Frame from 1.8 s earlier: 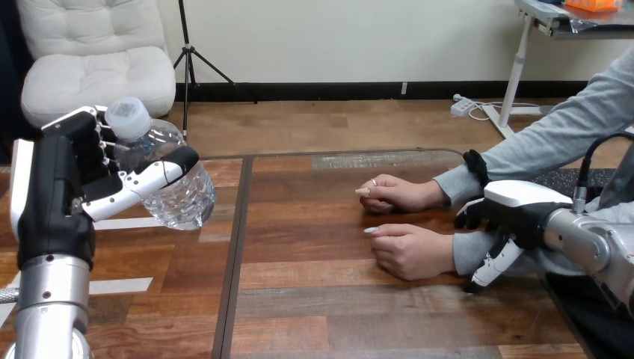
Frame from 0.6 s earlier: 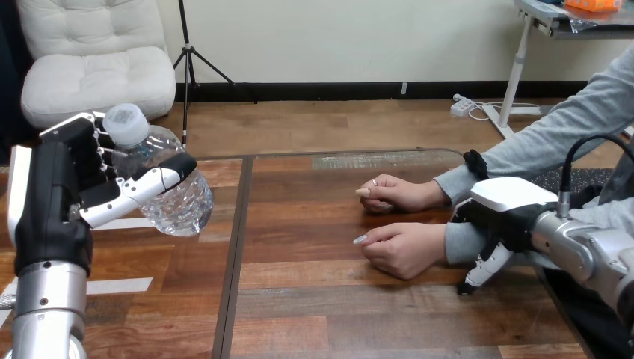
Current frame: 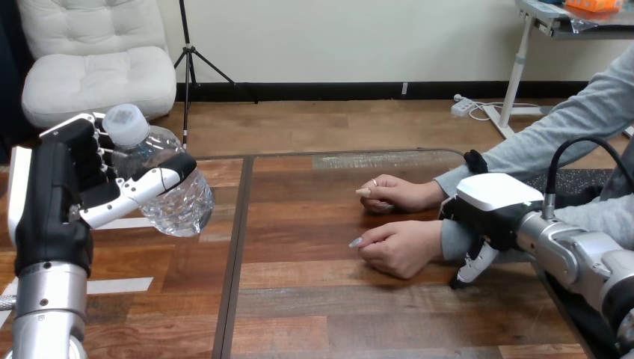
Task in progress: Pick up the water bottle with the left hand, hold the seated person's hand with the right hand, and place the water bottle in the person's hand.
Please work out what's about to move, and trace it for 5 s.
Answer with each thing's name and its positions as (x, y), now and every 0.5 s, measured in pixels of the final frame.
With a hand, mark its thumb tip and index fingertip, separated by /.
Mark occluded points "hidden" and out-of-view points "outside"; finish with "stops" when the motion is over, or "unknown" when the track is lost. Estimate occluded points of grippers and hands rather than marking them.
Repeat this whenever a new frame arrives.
right robot hand: (453, 285)/(443, 219) (446, 276)/(436, 216) (444, 271)/(436, 217) (442, 266)/(437, 217) (441, 260)/(436, 215) (440, 256)/(435, 213) (440, 255)/(435, 213) (439, 257)/(437, 212) (442, 259)/(439, 210) (443, 257)/(442, 207) (444, 256)/(444, 205)
human hand (nearer, no ring) on the left: (351, 245)/(365, 255) (346, 248)/(362, 256) (346, 248)/(362, 256) (345, 247)/(361, 255) (344, 244)/(360, 252) (343, 239)/(359, 249) (342, 239)/(358, 249) (343, 242)/(356, 249) (346, 227)/(355, 241) (348, 218)/(353, 234) (350, 213)/(350, 229)

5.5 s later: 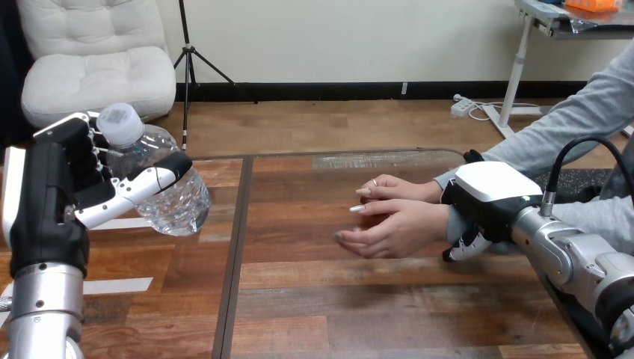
clear plastic water bottle: (155, 172) (155, 172) (156, 172) (157, 172) (157, 172) (157, 172) (157, 174) (168, 177) (182, 178) (193, 176) (200, 174)
left robot hand: (188, 159)/(130, 127) (188, 158)/(130, 127) (189, 158)/(131, 127) (190, 158)/(132, 127) (190, 158)/(132, 127) (191, 160)/(132, 128) (191, 161)/(133, 129) (198, 163)/(143, 135) (209, 164)/(160, 136) (219, 163)/(174, 135) (226, 161)/(183, 135)
right robot hand: (445, 256)/(444, 205) (445, 256)/(444, 205) (445, 255)/(445, 205) (444, 253)/(446, 204) (445, 247)/(448, 198) (444, 244)/(448, 195) (443, 242)/(448, 193) (441, 241)/(446, 192) (437, 239)/(442, 190) (434, 237)/(439, 189) (432, 238)/(436, 188)
human hand (nearer, no ring) on the left: (351, 209)/(335, 235) (351, 205)/(336, 242) (351, 204)/(335, 243) (351, 200)/(334, 237) (353, 191)/(335, 225) (353, 188)/(335, 221) (353, 188)/(335, 220) (351, 187)/(333, 217) (347, 183)/(329, 214) (344, 182)/(326, 214) (340, 184)/(323, 216)

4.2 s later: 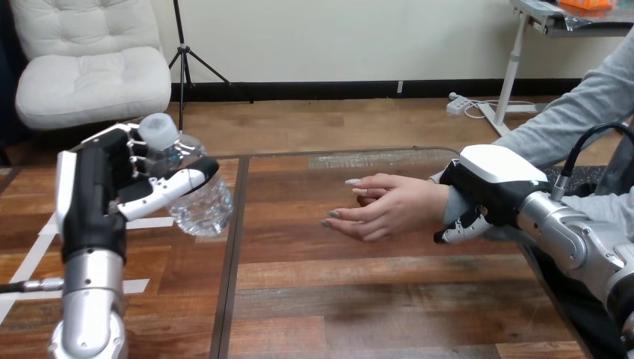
clear plastic water bottle: (188, 178) (196, 176) (203, 174) (211, 172) (216, 165) (224, 159) (231, 159) (240, 162) (249, 167) (252, 170) (266, 176)
left robot hand: (215, 164)/(168, 136) (222, 162)/(178, 135) (229, 160)/(187, 135) (236, 159)/(196, 134) (240, 152)/(201, 127) (249, 147)/(210, 121) (255, 147)/(218, 122) (263, 150)/(228, 125) (273, 155)/(238, 128) (276, 158)/(241, 131) (291, 165)/(255, 139)
right robot hand: (436, 237)/(441, 189) (433, 238)/(438, 189) (431, 238)/(435, 188) (428, 239)/(432, 187) (421, 235)/(425, 184) (413, 232)/(418, 181) (405, 232)/(410, 180) (398, 234)/(403, 181) (389, 238)/(395, 183) (384, 241)/(389, 185) (380, 242)/(385, 186)
human hand (nearer, no ring) on the left: (346, 181)/(328, 213) (342, 183)/(325, 215) (338, 185)/(321, 217) (335, 186)/(318, 218) (332, 180)/(314, 210) (325, 175)/(307, 207) (317, 166)/(298, 205) (311, 161)/(290, 205) (301, 167)/(280, 211) (295, 167)/(273, 212) (297, 172)/(268, 215)

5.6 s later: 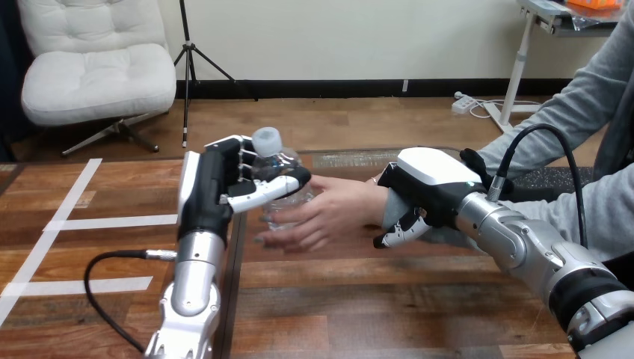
clear plastic water bottle: (283, 184) (289, 184) (294, 183) (300, 180) (304, 180) (306, 181) (309, 177) (313, 171) (317, 167) stops
left robot hand: (308, 174)/(272, 148) (314, 172)/(278, 147) (320, 171)/(283, 145) (326, 170)/(289, 144) (330, 170)/(294, 143) (332, 171)/(296, 143) (332, 166)/(298, 137) (331, 158)/(300, 128) (324, 142)/(299, 115) (308, 117)/(292, 96) (293, 93)/(285, 77)
right robot hand: (375, 243)/(380, 187) (376, 243)/(381, 187) (377, 243)/(382, 187) (378, 243)/(383, 187) (381, 243)/(386, 187) (382, 243)/(386, 187) (384, 243)/(388, 187) (386, 242)/(390, 186) (388, 241)/(392, 185) stops
human hand (nearer, no ring) on the left: (299, 178)/(262, 218) (303, 180)/(265, 216) (307, 182)/(269, 213) (311, 182)/(273, 210) (314, 181)/(277, 209) (316, 181)/(280, 209) (319, 179)/(283, 204) (325, 176)/(287, 197) (328, 173)/(290, 193) stops

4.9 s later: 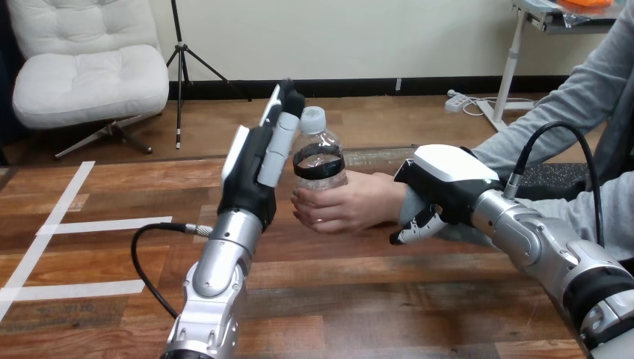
clear plastic water bottle: (320, 167) (324, 170) (329, 177) (332, 185) (332, 191) (329, 196) (329, 199) (332, 201) (335, 203) (342, 204) (352, 204)
left robot hand: (296, 96)/(287, 80) (277, 96)/(272, 80) (256, 108)/(253, 92) (236, 109)/(233, 94) (221, 104)/(221, 88) (212, 111)/(217, 88) (195, 126)/(205, 98) (160, 137)/(180, 101) (143, 148)/(164, 107) (144, 156)/(167, 111) (149, 159)/(176, 112)
right robot hand: (391, 239)/(396, 183) (386, 239)/(394, 185) (376, 239)/(390, 187) (366, 227)/(383, 187) (361, 214)/(379, 185) (364, 201)/(379, 174) (377, 166)/(384, 133) (399, 147)/(391, 104) (430, 146)/(398, 100) (454, 147)/(400, 100) (471, 147)/(398, 99)
human hand (nearer, no ring) on the left: (331, 172)/(293, 191) (335, 175)/(298, 195) (340, 180)/(304, 200) (343, 186)/(308, 206) (343, 191)/(309, 213) (342, 194)/(308, 217) (342, 197)/(308, 219) (345, 199)/(311, 221) (348, 201)/(313, 223) (354, 203)/(319, 223) (364, 206)/(327, 221)

